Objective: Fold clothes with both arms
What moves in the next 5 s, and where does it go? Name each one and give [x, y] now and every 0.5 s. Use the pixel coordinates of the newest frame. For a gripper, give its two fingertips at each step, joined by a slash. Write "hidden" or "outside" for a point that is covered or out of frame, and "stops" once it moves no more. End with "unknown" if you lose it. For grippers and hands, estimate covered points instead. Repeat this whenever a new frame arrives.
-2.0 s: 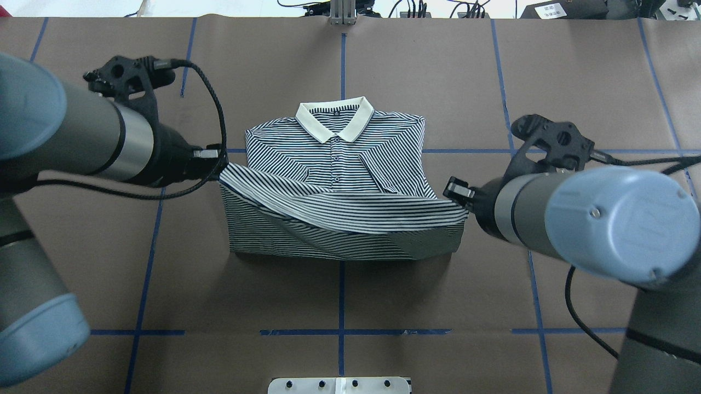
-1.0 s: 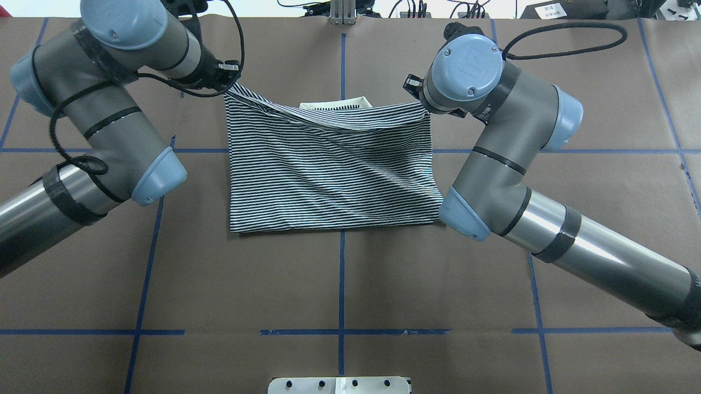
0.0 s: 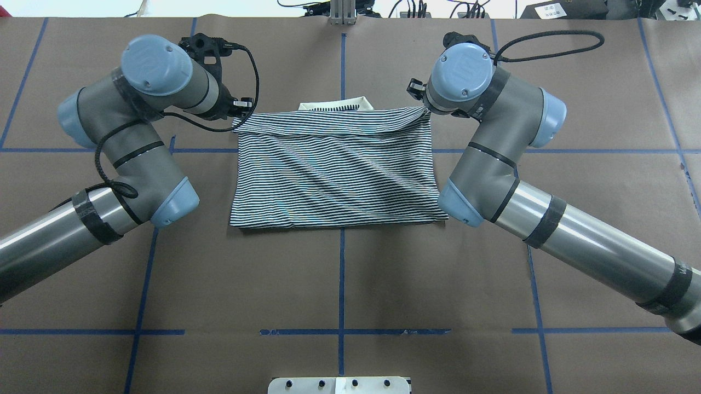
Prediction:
striped polo shirt: [336, 167] [336, 167] [336, 167] [336, 167] [336, 167] [336, 167] [336, 167] [319, 161] [276, 144] [261, 133] [259, 131]
robot's left gripper: [225, 117]/[244, 118] [199, 141]/[237, 144] [213, 180]/[246, 179] [234, 212]/[256, 208] [229, 219]/[250, 215] [233, 228]/[252, 224] [244, 226]/[245, 226] [208, 186]/[209, 186] [180, 93]/[181, 93] [171, 51]/[181, 53] [138, 29]/[171, 39]
robot's right gripper: [427, 98]/[446, 105] [446, 90]/[485, 97] [457, 84]/[498, 89] [459, 81]/[500, 86] [460, 81]/[501, 86] [462, 83]/[503, 88] [463, 83]/[504, 89] [463, 84]/[504, 89] [463, 83]/[504, 89] [459, 82]/[499, 89] [401, 76]/[437, 89]

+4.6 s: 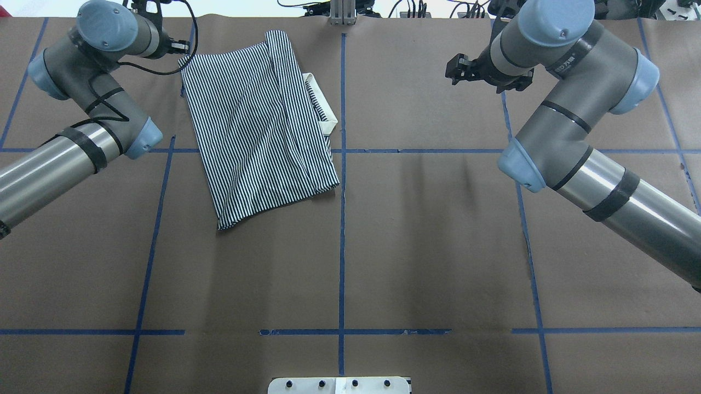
striped polo shirt: [259, 131] [259, 131] [259, 131] [259, 131] [259, 131] [259, 131] [259, 131] [265, 134] [315, 158] [345, 173] [345, 173]
robot's left gripper: [166, 47]/[179, 49] [135, 27]/[171, 38] [133, 26]/[170, 38] [131, 27]/[168, 38] [130, 27]/[167, 39] [131, 27]/[167, 39] [131, 26]/[168, 38] stops
robot's right gripper: [454, 81]/[494, 89] [386, 76]/[420, 90] [325, 93]/[350, 108] [321, 111]/[344, 124] [325, 117]/[344, 129] [322, 118]/[337, 128] [327, 120]/[329, 122] [347, 127]/[348, 128] [408, 176]/[410, 177] [411, 196]/[435, 205] [405, 210]/[449, 215]

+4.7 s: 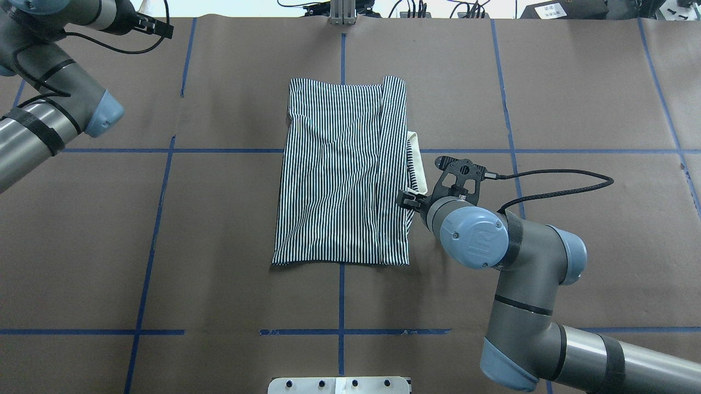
robot's left gripper: [134, 22]/[171, 34] [133, 23]/[170, 35] [136, 35]/[171, 47] [138, 50]/[171, 62] [135, 54]/[168, 66] stops
robot's right gripper: [411, 199]/[447, 207] [384, 213]/[430, 215] [372, 202]/[418, 203] [369, 196]/[413, 186] [371, 230]/[406, 204] [376, 255]/[404, 228] [379, 266]/[401, 243] [386, 262]/[398, 248] [388, 254]/[397, 242] stops

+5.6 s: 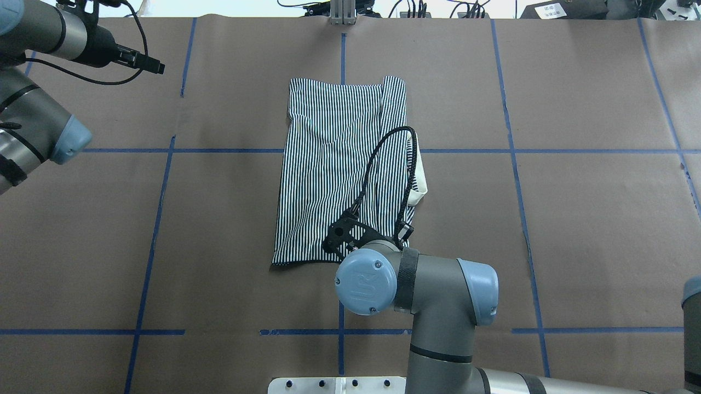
robot's right gripper: [389, 253]/[396, 243] [391, 249]/[392, 248] [408, 248]/[408, 247] [441, 260]/[441, 259] [424, 278]/[447, 264] [405, 242]/[441, 221] [391, 207]/[422, 187] [403, 215]/[430, 194] [411, 218]/[437, 197] [425, 211]/[449, 191] [452, 202]/[477, 181]

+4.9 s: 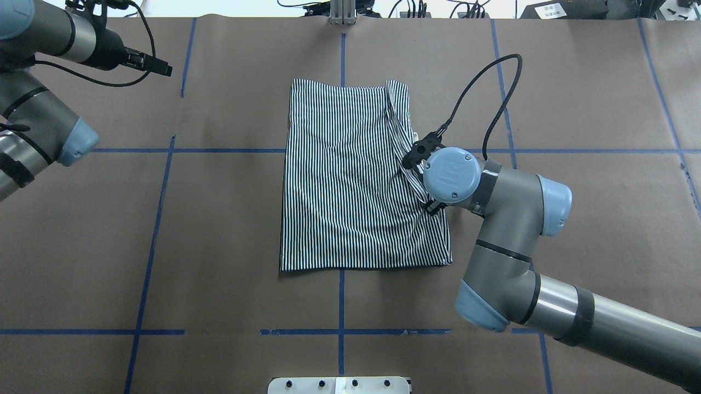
striped polo shirt: [357, 178] [357, 178] [357, 178] [357, 178] [357, 178] [358, 178] [372, 178] [382, 180] stops
robot's left gripper: [138, 62]/[171, 73] [139, 63]/[172, 73] [142, 65]/[175, 75] [143, 68]/[176, 77] [143, 68]/[176, 78] [144, 68]/[176, 78] [145, 68]/[178, 78] [147, 65]/[180, 75] [151, 60]/[183, 71] stops
robot's right gripper: [446, 202]/[470, 181] [450, 198]/[475, 176] [404, 181]/[430, 161] [404, 183]/[430, 164] [409, 187]/[434, 168] [424, 180]/[449, 160] [462, 175]/[488, 154] [462, 172]/[494, 152] [434, 149]/[471, 134] [423, 128]/[452, 115] [422, 136]/[439, 126]

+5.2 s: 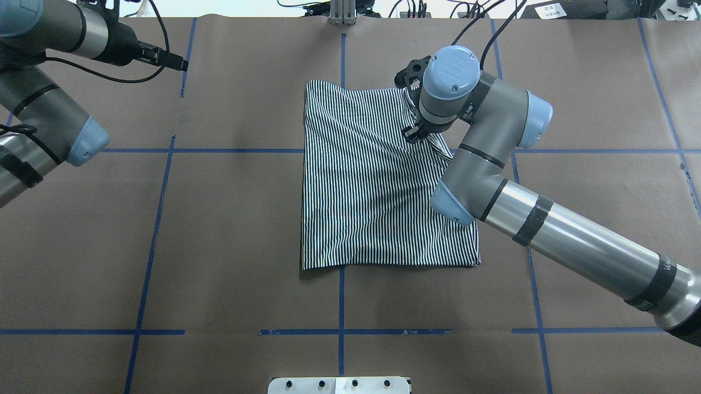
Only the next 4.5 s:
robot's left gripper: [154, 56]/[187, 67] [154, 56]/[187, 67] [154, 56]/[187, 67] [154, 56]/[187, 67] [156, 58]/[188, 69] [157, 58]/[190, 68] [196, 85]/[229, 87] [249, 155]/[283, 148] [288, 224]/[313, 212] [297, 243]/[315, 233]
robot's right gripper: [420, 139]/[437, 129] [426, 138]/[430, 136] [434, 136]/[434, 136] [453, 135]/[453, 134] [460, 136]/[465, 134] [445, 126]/[475, 112] [453, 127]/[493, 126] [467, 158]/[505, 175] [468, 163]/[500, 187] [467, 164]/[498, 188]

